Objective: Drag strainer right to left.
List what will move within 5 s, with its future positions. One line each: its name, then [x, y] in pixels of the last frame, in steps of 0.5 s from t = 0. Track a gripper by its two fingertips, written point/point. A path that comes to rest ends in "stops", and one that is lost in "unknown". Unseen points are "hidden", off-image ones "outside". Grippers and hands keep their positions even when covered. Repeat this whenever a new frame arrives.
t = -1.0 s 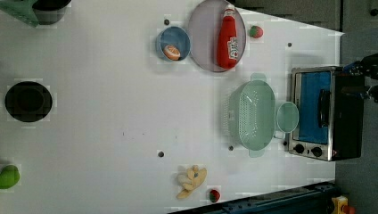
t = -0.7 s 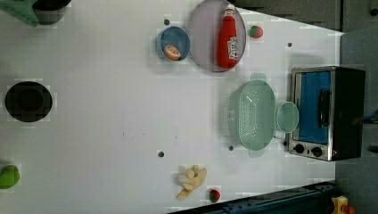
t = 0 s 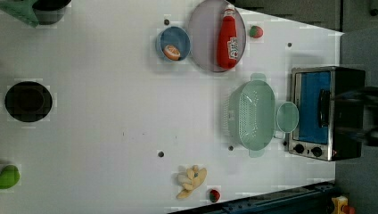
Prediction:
green oval strainer: [251, 115] [251, 115] [251, 115] [248, 115] [243, 115] [226, 112] [206, 112] [189, 111] [171, 110] [153, 111] [145, 114]
black robot gripper: [331, 99]/[335, 131] [253, 119]/[262, 144] [240, 107]/[245, 131] [237, 107]/[238, 132] [231, 107]/[230, 133] [208, 104]/[209, 132] [184, 105]/[187, 133] [168, 103]/[171, 133] [149, 101]/[151, 132] [129, 100]/[131, 132] [119, 101]/[120, 134]

